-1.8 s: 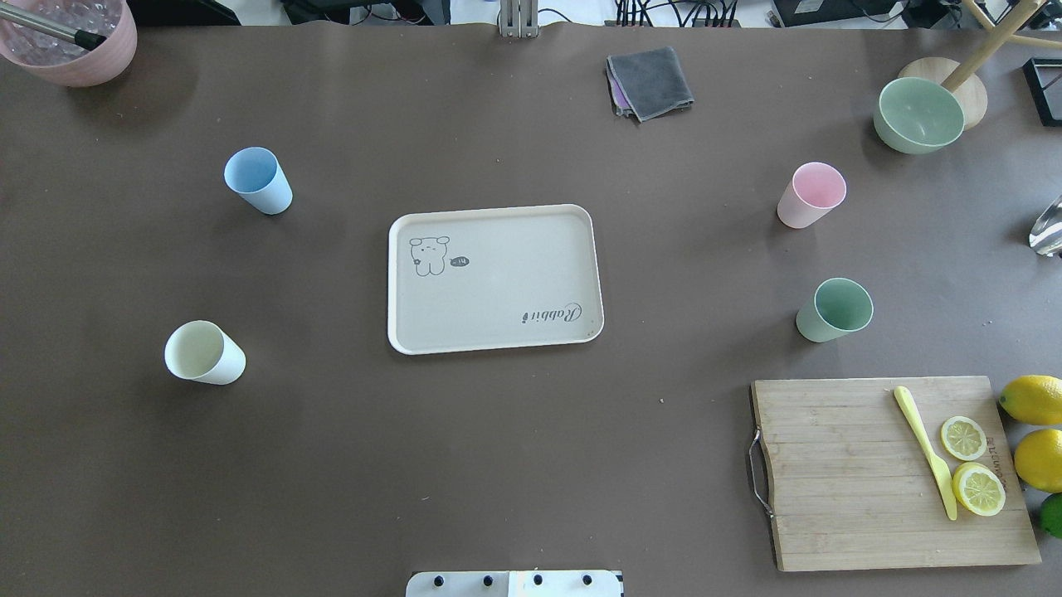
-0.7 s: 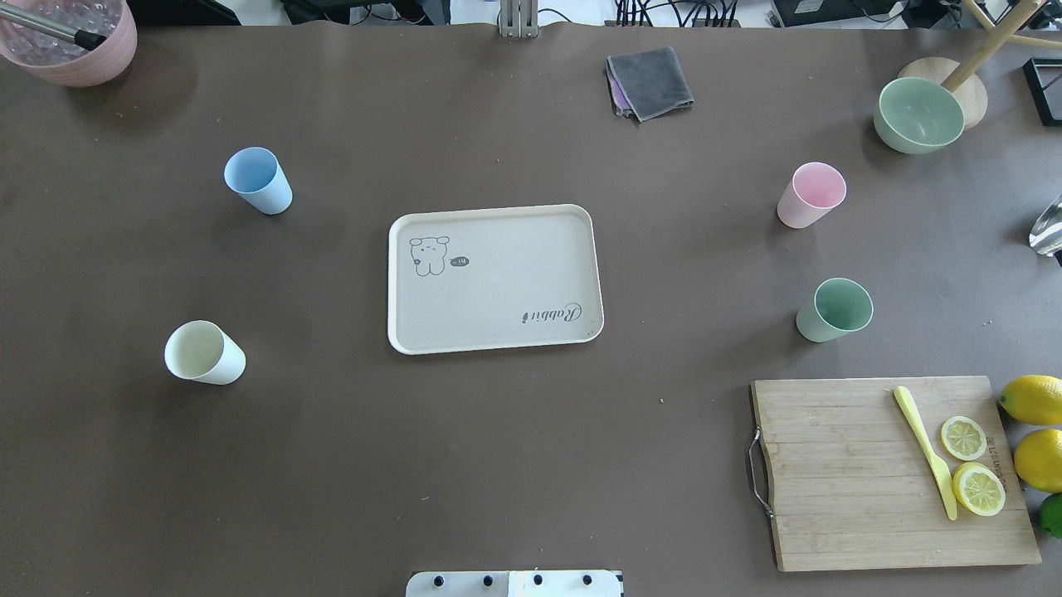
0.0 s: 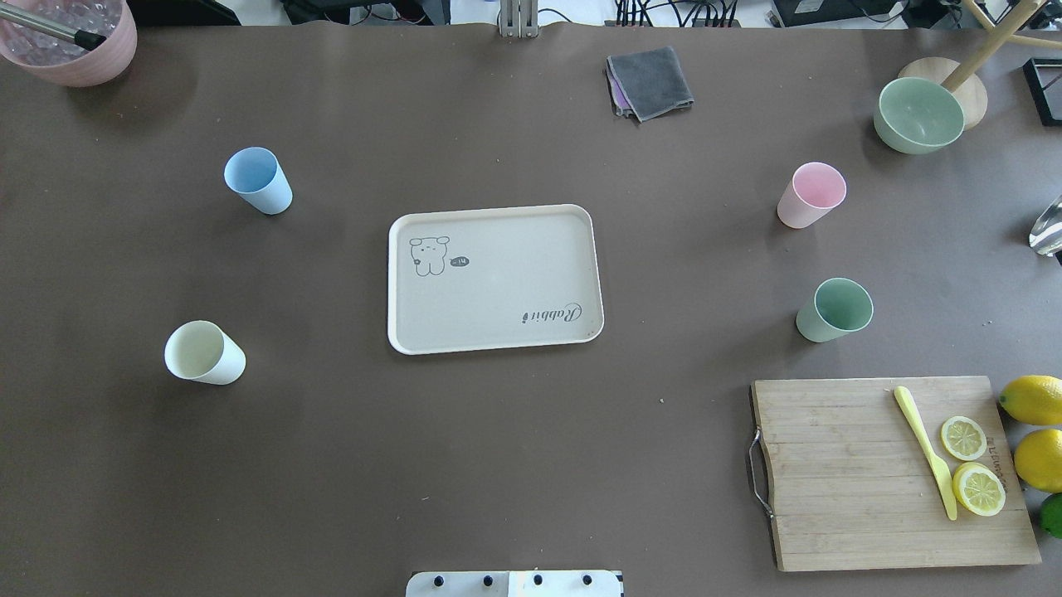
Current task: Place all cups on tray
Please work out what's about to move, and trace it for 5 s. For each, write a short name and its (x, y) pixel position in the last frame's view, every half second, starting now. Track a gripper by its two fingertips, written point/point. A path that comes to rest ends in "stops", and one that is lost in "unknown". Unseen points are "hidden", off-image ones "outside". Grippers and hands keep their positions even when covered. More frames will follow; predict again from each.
robot's left gripper: outside outside outside outside outside outside outside outside outside outside (32, 275)/(94, 270)
robot's right gripper: (1060, 261)/outside (1057, 259)/outside (1045, 261)/outside (1027, 274)/outside (1010, 276)/(1052, 257) (1006, 271)/(1052, 254) (985, 258)/(1034, 245) (887, 270)/(939, 265) (835, 296)/(884, 293) (842, 305)/(883, 303) (843, 309)/(848, 309)

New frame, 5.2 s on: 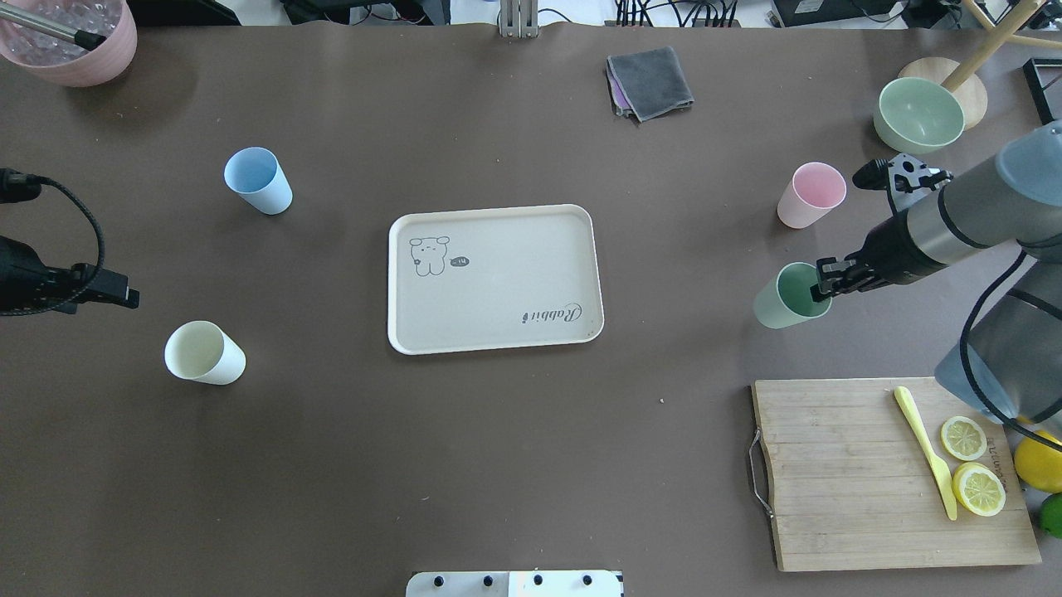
green cup: (792, 295) (695, 270) (635, 281) (586, 295) (569, 300) stops
cream cup: (204, 353) (204, 353) (219, 351) (254, 338) (369, 280) (420, 283) (428, 289) stops
pink cup: (811, 196) hidden hidden hidden (811, 196) (811, 196) (811, 196) (811, 196) (811, 196) (771, 187) (692, 169)
robot's left gripper: (72, 302)/(132, 297) (117, 340)/(173, 340) (148, 353)/(191, 353) (218, 343)/(220, 343) (337, 285)/(339, 285) (400, 286)/(404, 285) (362, 262)/(408, 256) (275, 188)/(340, 183) (223, 164)/(288, 163) (155, 162)/(217, 168) (177, 164)/(231, 166)
robot's right gripper: (815, 296)/(817, 296) (718, 268)/(720, 268) (661, 282)/(663, 283) (607, 299)/(609, 300) (584, 294)/(599, 297) (626, 226)/(686, 240) (758, 182)/(817, 187) (811, 181)/(869, 183) (819, 196)/(867, 197) (820, 197)/(831, 197) (728, 172)/(730, 172)

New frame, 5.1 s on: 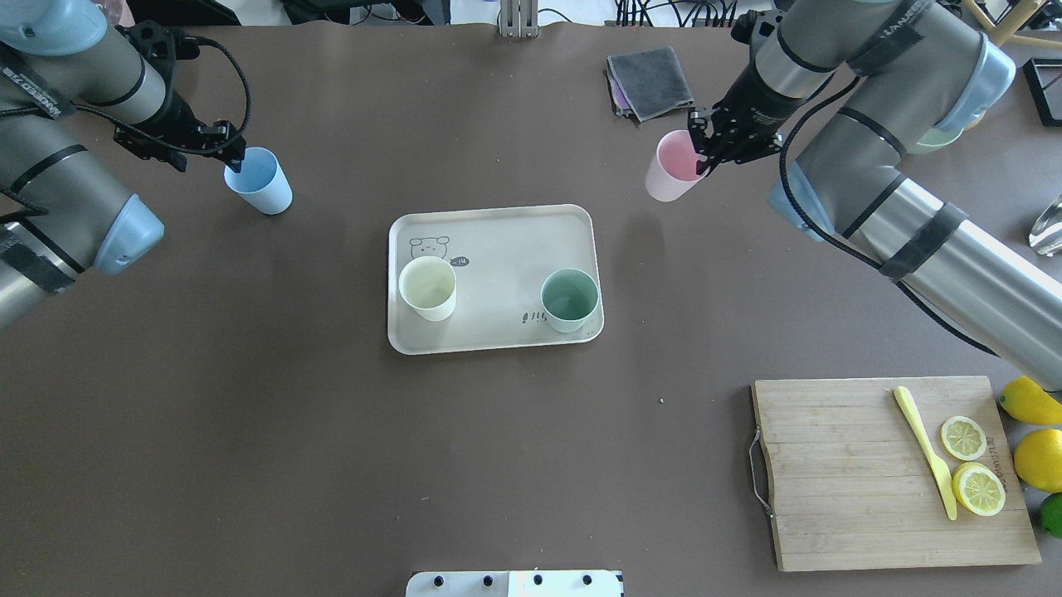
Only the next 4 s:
pink cup: (677, 166) (593, 198) (563, 235) stops
blue cup: (259, 181) (267, 179) (322, 167) (414, 215) (428, 231) stops
robot's left gripper: (183, 165)/(236, 167) (226, 184)/(256, 184) (294, 170)/(296, 169) (389, 213)/(391, 212) (355, 210)/(391, 208) (123, 167)/(190, 183) outside outside outside
robot's right gripper: (703, 172)/(705, 172) (613, 205)/(615, 205) (578, 236)/(591, 239) (577, 200)/(631, 214) (713, 172)/(770, 183) (876, 170)/(932, 173) (1023, 181)/outside outside outside

